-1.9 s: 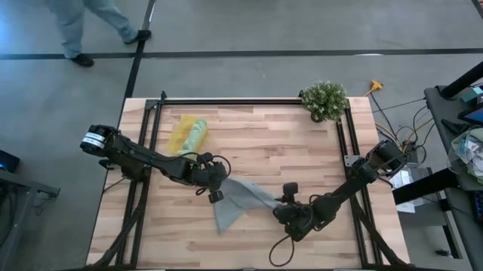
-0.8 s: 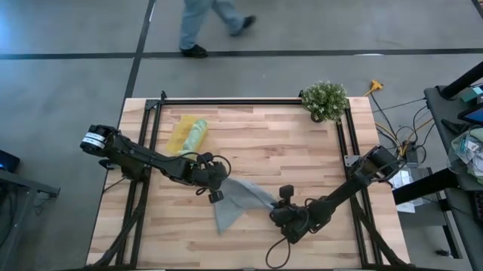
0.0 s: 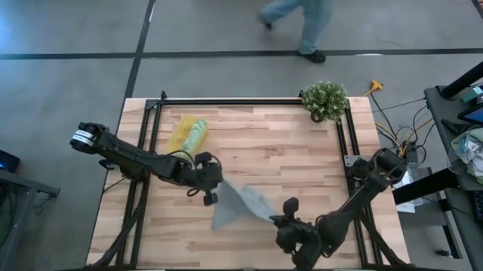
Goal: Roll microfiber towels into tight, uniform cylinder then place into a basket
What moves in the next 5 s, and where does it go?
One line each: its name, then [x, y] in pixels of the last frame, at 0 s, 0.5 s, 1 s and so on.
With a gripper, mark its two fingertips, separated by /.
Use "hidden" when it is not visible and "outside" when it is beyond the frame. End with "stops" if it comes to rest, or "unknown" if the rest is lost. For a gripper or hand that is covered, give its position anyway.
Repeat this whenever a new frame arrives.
gray-blue microfiber towel: [239, 205] [243, 220] [247, 236] [242, 218] [244, 217] [245, 213] [246, 221] [248, 222] [248, 210] [248, 198] [248, 197]
robot's left gripper: [224, 180]/[224, 180] [221, 200]/[221, 200] [216, 220]/[216, 220] [215, 207]/[215, 207] [218, 231]/[218, 231] [214, 202]/[214, 202] [207, 210]/[207, 210] [214, 186]/[214, 186] [208, 176]/[208, 176] [215, 195]/[215, 195] [216, 207]/[216, 207]
robot's right gripper: [269, 217]/[269, 217] [271, 232]/[271, 232] [283, 253]/[283, 253] [280, 204]/[280, 204] [274, 204]/[274, 204] [271, 194]/[271, 194] [289, 230]/[289, 230] [282, 190]/[282, 190] [280, 175]/[280, 175] [281, 189]/[281, 189] [283, 198]/[283, 198]

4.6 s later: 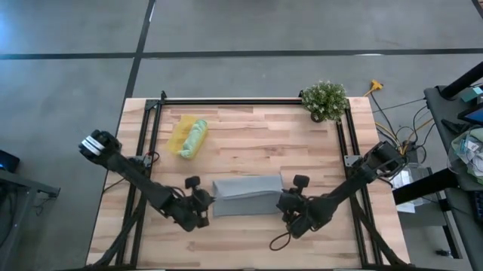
robot's left gripper: [215, 199]/[215, 199] [216, 207]/[216, 207] [213, 214]/[213, 214] [213, 216]/[213, 216] [215, 216]/[215, 220] [211, 213]/[211, 218] [216, 190]/[216, 195] [216, 204]/[216, 209] [221, 222]/[221, 227] [217, 242]/[215, 246] [221, 209]/[221, 210]
robot's right gripper: [282, 190]/[282, 190] [283, 199]/[283, 199] [282, 204]/[282, 204] [282, 204]/[282, 202] [282, 207]/[283, 200] [287, 214]/[288, 208] [274, 204]/[275, 200] [275, 198]/[275, 196] [274, 176]/[274, 175] [262, 183]/[263, 181] [262, 211]/[262, 210]

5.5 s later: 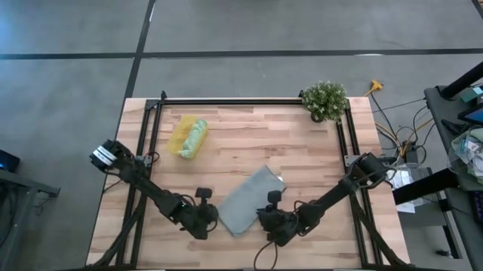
gray-blue microfiber towel: [250, 200] [248, 205] [250, 207] [251, 207] [251, 207] [252, 208] [247, 220] [258, 207] [260, 202] [260, 202] [257, 204]
robot's left gripper: [217, 215]/[217, 215] [223, 242]/[223, 242] [222, 245]/[222, 245] [224, 224]/[224, 225] [226, 221]/[223, 226] [228, 224]/[225, 230] [224, 242]/[221, 249] [239, 225]/[238, 231] [241, 224]/[240, 230] [241, 225]/[240, 231] [239, 229]/[238, 236]
robot's right gripper: [256, 211]/[257, 209] [258, 199]/[258, 197] [260, 204]/[260, 203] [261, 216]/[261, 214] [263, 229]/[262, 223] [260, 236]/[258, 227] [266, 245]/[263, 236] [266, 248]/[262, 240] [272, 243]/[269, 236] [270, 240]/[268, 235] [268, 237]/[268, 237]

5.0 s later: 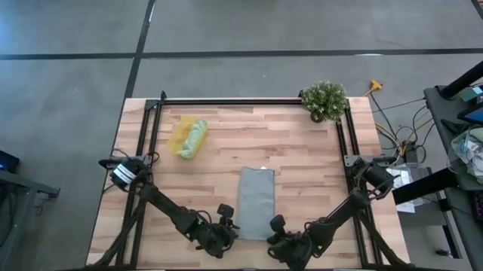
gray-blue microfiber towel: [257, 204] [257, 205] [259, 205] [261, 205] [262, 204] [261, 200] [260, 198] [260, 197] [260, 197] [258, 199] [250, 217]
robot's left gripper: [239, 229]/[238, 236] [235, 243]/[232, 249] [238, 236]/[235, 242] [240, 232]/[237, 239] [243, 228]/[241, 235] [242, 233]/[240, 241] [244, 225]/[243, 233] [248, 223]/[248, 232] [251, 222]/[251, 231] [245, 219]/[245, 222] [234, 218]/[234, 219]
robot's right gripper: [268, 237]/[268, 237] [267, 241]/[267, 241] [263, 230]/[263, 230] [270, 222]/[270, 222] [271, 217]/[271, 217] [266, 211]/[266, 211] [262, 209]/[262, 209] [262, 207]/[262, 207] [262, 207]/[262, 207] [267, 214]/[267, 214] [269, 230]/[269, 230]

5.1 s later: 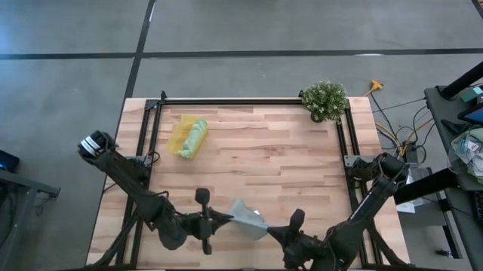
robot's left gripper: [233, 217]/[233, 217] [234, 220]/[234, 220] [235, 220]/[235, 220] [236, 223]/[236, 223] [235, 219]/[235, 219] [235, 220]/[235, 220] [234, 220]/[234, 220] [232, 220]/[232, 220] [224, 241]/[224, 241] [223, 243]/[223, 243] [226, 245]/[226, 245]
robot's right gripper: [269, 231]/[269, 231] [269, 233]/[270, 229] [267, 234]/[268, 226] [257, 237]/[257, 228] [240, 225]/[240, 215] [237, 222]/[237, 213] [248, 222]/[247, 215] [255, 227]/[254, 225] [255, 233]/[255, 233] [255, 235]/[255, 235] [252, 231]/[252, 231]

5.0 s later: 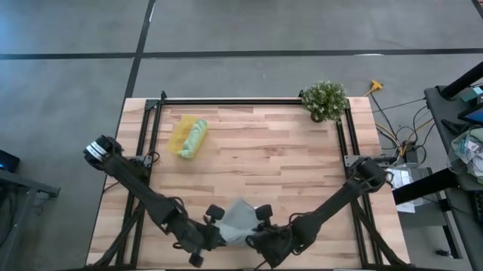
gray-blue microfiber towel: [240, 224] [235, 259] [242, 216] [243, 194] [241, 182] [241, 177] stops
robot's left gripper: [226, 245]/[226, 245] [213, 248]/[213, 248] [231, 194]/[231, 194] [228, 161]/[228, 161] [226, 151]/[227, 152] [218, 133]/[222, 137] [227, 140]/[228, 146] [230, 142]/[232, 148] [221, 155]/[223, 161] [219, 168]/[221, 175] [219, 171]/[221, 177]
robot's right gripper: [252, 231]/[252, 231] [252, 255]/[252, 255] [251, 190]/[251, 190] [254, 165]/[254, 165] [246, 159]/[246, 156] [256, 138]/[258, 132] [258, 159]/[257, 153] [248, 158]/[247, 152] [248, 180]/[246, 173] [249, 200]/[245, 190] [248, 215]/[245, 205]

